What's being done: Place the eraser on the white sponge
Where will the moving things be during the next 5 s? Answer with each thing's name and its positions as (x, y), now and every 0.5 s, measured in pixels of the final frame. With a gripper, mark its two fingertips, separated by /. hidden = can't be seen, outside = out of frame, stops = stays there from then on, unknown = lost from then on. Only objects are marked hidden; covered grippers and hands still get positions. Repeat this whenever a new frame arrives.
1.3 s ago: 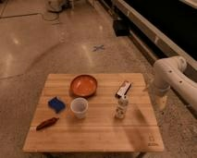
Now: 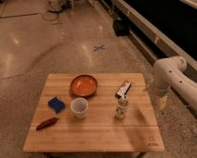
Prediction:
black and white eraser: (124, 89) (124, 89) (124, 89) (124, 89) (124, 89) (124, 89) (123, 90) (123, 89) (123, 87) (122, 84) (120, 82)
robot's right gripper: (157, 107)/(142, 91) (157, 107)/(142, 91) (157, 107)/(142, 91) (144, 100)/(130, 86) (133, 95)/(118, 84) (128, 94)/(113, 84) (128, 93)/(112, 85) (124, 91)/(116, 88) (121, 87)/(120, 87) (121, 82)/(119, 81) (116, 81)/(115, 81)

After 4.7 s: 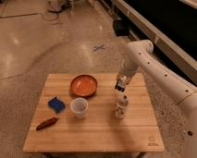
black and white eraser: (122, 82) (119, 82) (119, 83) (108, 78) (91, 74) (74, 76) (62, 83) (57, 89) (55, 94) (54, 99) (56, 102)
robot's right gripper: (119, 81)/(118, 80) (116, 81)/(114, 81) (116, 81)/(114, 81) (105, 77)/(104, 77) (87, 72)/(86, 72) (70, 75)/(68, 75) (58, 82)/(56, 83) (54, 88)/(52, 89) (56, 93)/(47, 95) (61, 95)/(41, 100) (62, 97)/(42, 102)

